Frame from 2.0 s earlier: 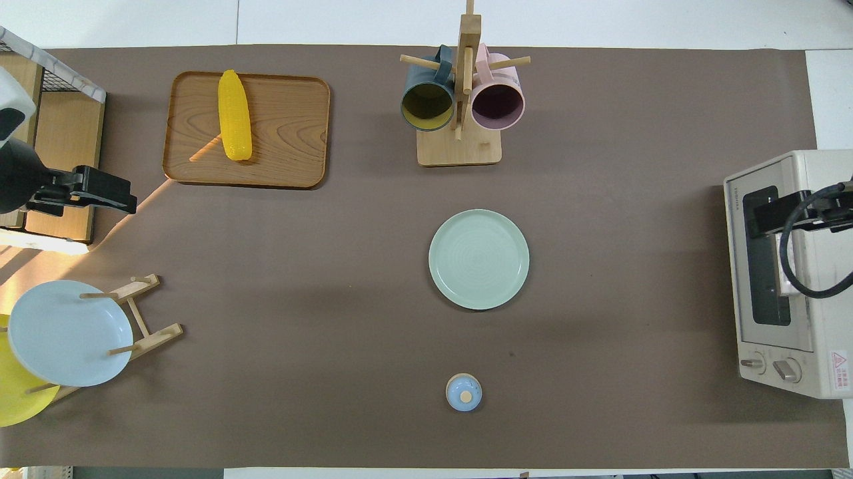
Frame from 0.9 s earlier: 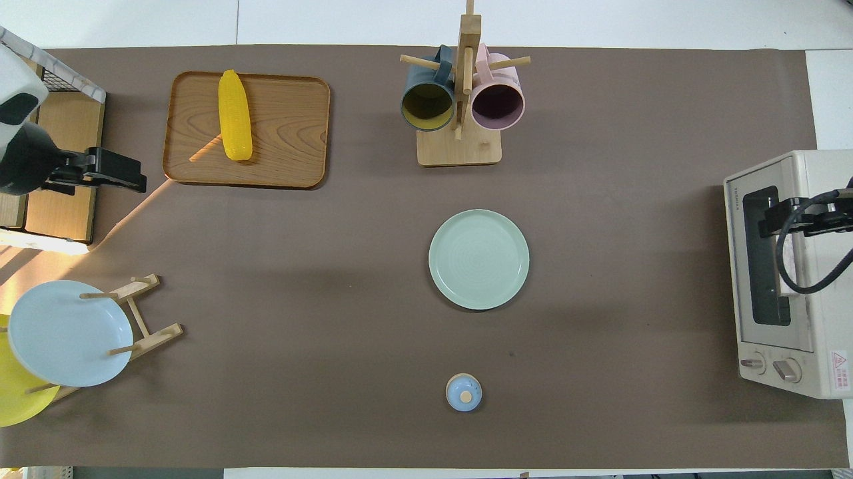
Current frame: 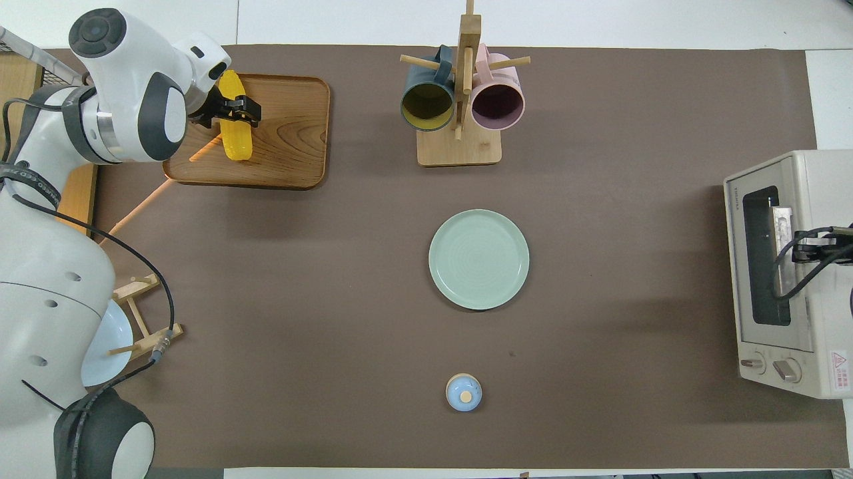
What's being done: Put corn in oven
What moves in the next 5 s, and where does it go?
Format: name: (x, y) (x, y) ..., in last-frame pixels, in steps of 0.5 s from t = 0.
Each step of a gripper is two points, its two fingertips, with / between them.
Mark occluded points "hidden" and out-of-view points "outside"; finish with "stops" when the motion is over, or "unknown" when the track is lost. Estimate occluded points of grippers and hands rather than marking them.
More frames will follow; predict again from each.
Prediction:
yellow corn cob: (235, 116) (234, 108) (283, 141) (380, 211) (473, 259) (479, 259) (480, 259) (480, 259) hidden (488, 256) (548, 242)
pale green plate: (478, 259) (478, 259) (478, 259) (478, 259) (478, 259) (478, 259) (478, 259) (478, 259) (478, 259) (483, 258) (535, 243)
oven door with glass window: (769, 255) (769, 255) (763, 255) (744, 255) (717, 256) (696, 259) stops
robot's left gripper: (252, 120)/(208, 121) (248, 115)/(222, 115) (306, 156)/(275, 159) (444, 246)/(414, 247) (485, 262)/(457, 263) (489, 255)/(448, 257) (367, 197)/(313, 206) (159, 172)/(94, 177) (122, 195)/(51, 201) (141, 205)/(72, 209) (141, 200)/(72, 204)
robot's right gripper: (796, 255)/(795, 255) (795, 260)/(795, 260) (783, 259)/(783, 259) (735, 259)/(734, 259) (694, 259)/(693, 259) (644, 259)/(643, 259) (621, 253)/(621, 253) (514, 238)/(512, 237) (435, 247)/(418, 244) (433, 252)/(430, 252) (478, 239)/(476, 239)

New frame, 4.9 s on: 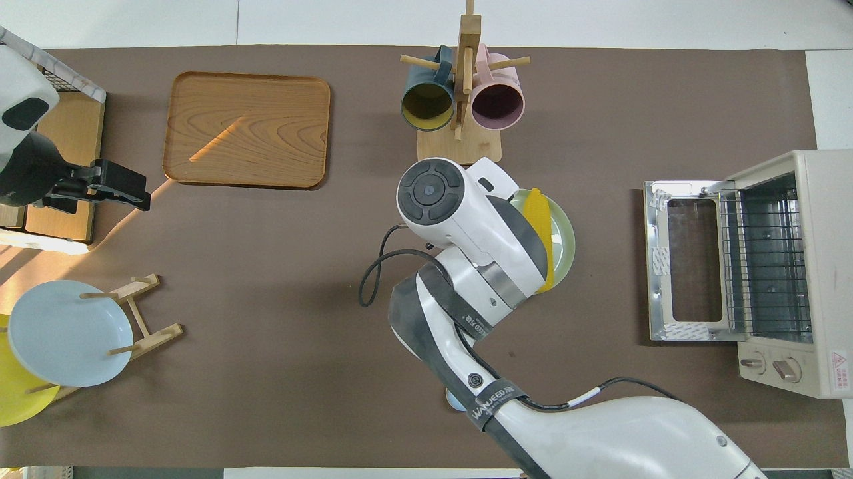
yellow corn cob: (536, 241) (648, 248) (758, 261) (789, 265) hidden hidden (764, 250) (764, 250) (764, 250) (764, 250) hidden
pale green plate: (522, 242) (642, 248) (751, 262) (785, 263) hidden hidden (777, 258) (777, 258) (777, 258) (777, 258) hidden
oven door with glass window: (690, 261) (690, 261) (690, 261) (690, 261) (690, 261) (690, 261) (690, 261) (690, 261) (691, 261) (705, 260) (760, 256)
robot's left gripper: (141, 200)/(72, 204) (135, 205)/(65, 209) (132, 208)/(62, 212) (123, 207)/(52, 213) stops
robot's right gripper: (470, 240)/(468, 240) (583, 240)/(582, 240) (684, 254)/(683, 255) (706, 259)/(705, 259) (719, 259)/(718, 259) (717, 250)/(707, 251) (653, 238)/(652, 238) (619, 251)/(618, 251) (636, 261)/(636, 261) (671, 257)/(671, 257) (793, 253)/(792, 253)

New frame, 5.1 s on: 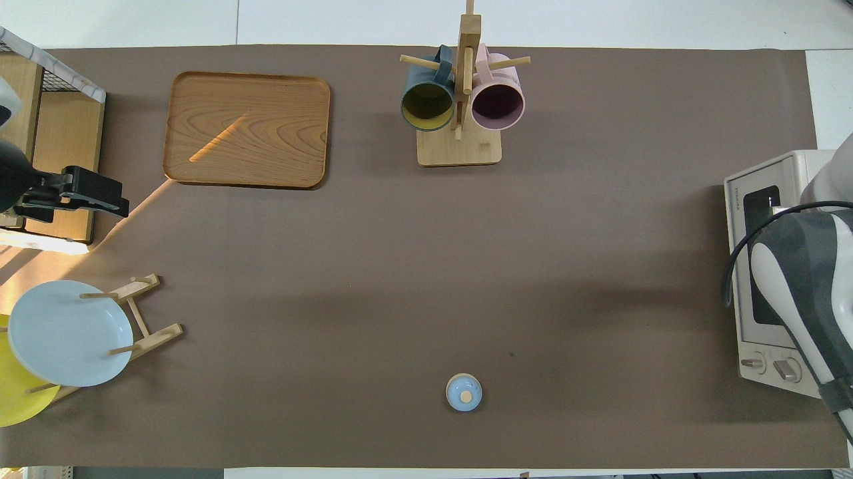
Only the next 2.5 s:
robot's right gripper: (792, 253)/(792, 253) (809, 244)/(791, 246) outside/(792, 239) outside/(790, 235) outside/(791, 230) outside/(792, 220)

